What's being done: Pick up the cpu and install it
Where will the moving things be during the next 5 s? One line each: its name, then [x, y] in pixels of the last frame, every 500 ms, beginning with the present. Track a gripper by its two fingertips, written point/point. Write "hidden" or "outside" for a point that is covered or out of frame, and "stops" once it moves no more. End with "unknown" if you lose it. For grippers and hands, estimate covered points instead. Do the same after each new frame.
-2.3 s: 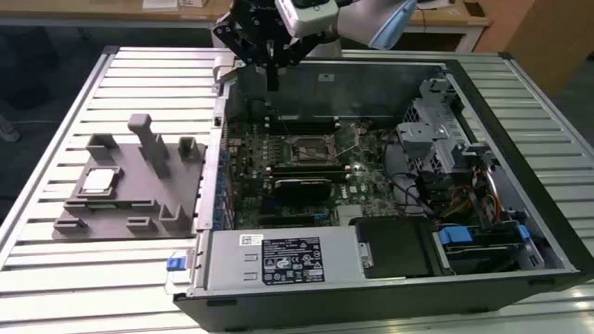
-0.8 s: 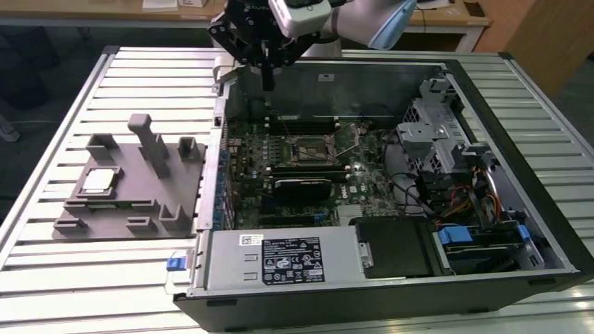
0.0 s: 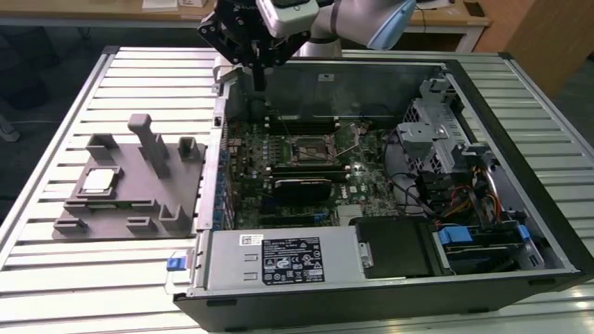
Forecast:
gripper: [262, 87]/[262, 87] [257, 87]/[257, 87] [250, 88]/[249, 88] [240, 88]/[239, 88] [231, 89]/[230, 89] [223, 89]/[223, 89] [217, 89]/[217, 89] [211, 89]/[210, 89] [204, 89]/[204, 89] [195, 90]/[195, 90] [184, 91]/[183, 91]

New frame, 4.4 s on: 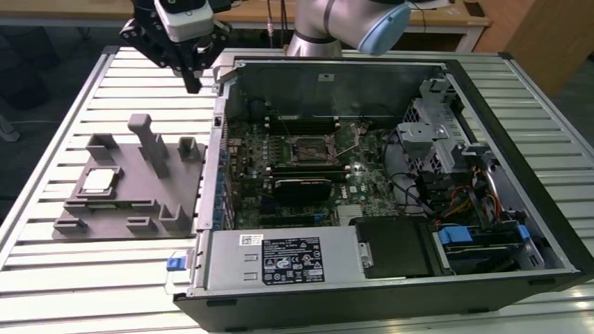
gripper: [197, 89]/[197, 89] [186, 90]/[186, 90] [175, 91]/[175, 91] [167, 92]/[166, 92] [159, 93]/[159, 93] [152, 94]/[151, 94] [145, 96]/[145, 96] [139, 99]/[138, 99] [133, 102]/[132, 102] [125, 105]/[125, 105] [119, 108]/[118, 108]

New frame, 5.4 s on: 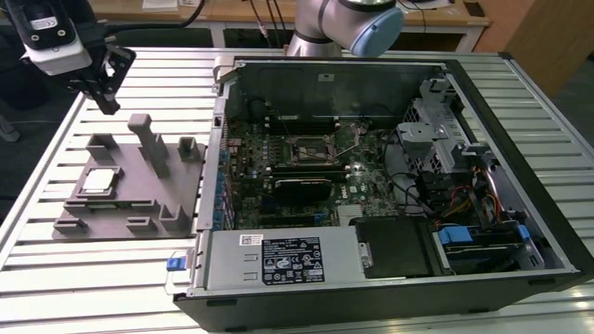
gripper: [114, 110]/[113, 110] [108, 112]/[107, 112] [102, 115]/[101, 115] [98, 118]/[98, 118] [96, 122]/[95, 122] [93, 127]/[92, 127] [90, 130]/[89, 130] [87, 131]/[87, 131] stops

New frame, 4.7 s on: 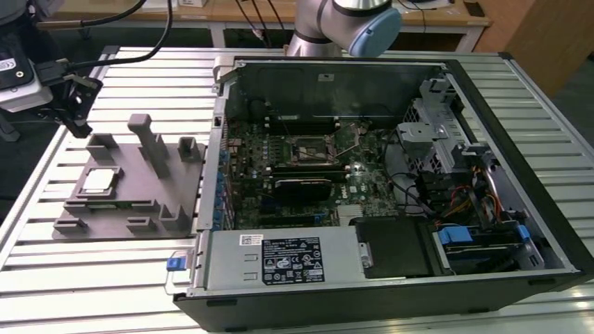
gripper: [86, 134]/[85, 134] [86, 135]/[85, 135] [86, 137]/[86, 137] [86, 139]/[86, 139] [86, 142]/[85, 142] [86, 145]/[86, 145] [86, 148]/[86, 148] [87, 151]/[86, 151] [88, 155]/[87, 155] [90, 159]/[89, 159] [91, 162]/[91, 162]

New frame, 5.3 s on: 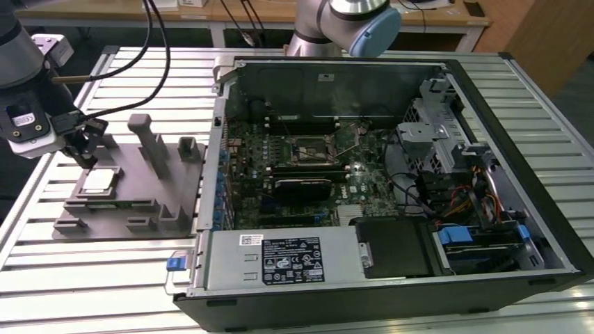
gripper: [92, 164]/[91, 164] [91, 167]/[91, 167] [92, 169]/[92, 169] [94, 171]/[94, 171] [96, 172]/[96, 172] [98, 174]/[98, 174] [99, 175]/[99, 175] stops

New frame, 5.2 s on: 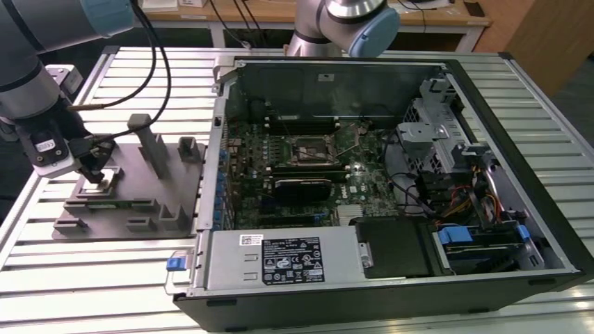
gripper: [99, 179]/[99, 179] [103, 179]/[95, 179] [110, 179]/[88, 179] [113, 178]/[84, 178] [113, 179]/[85, 179] stops

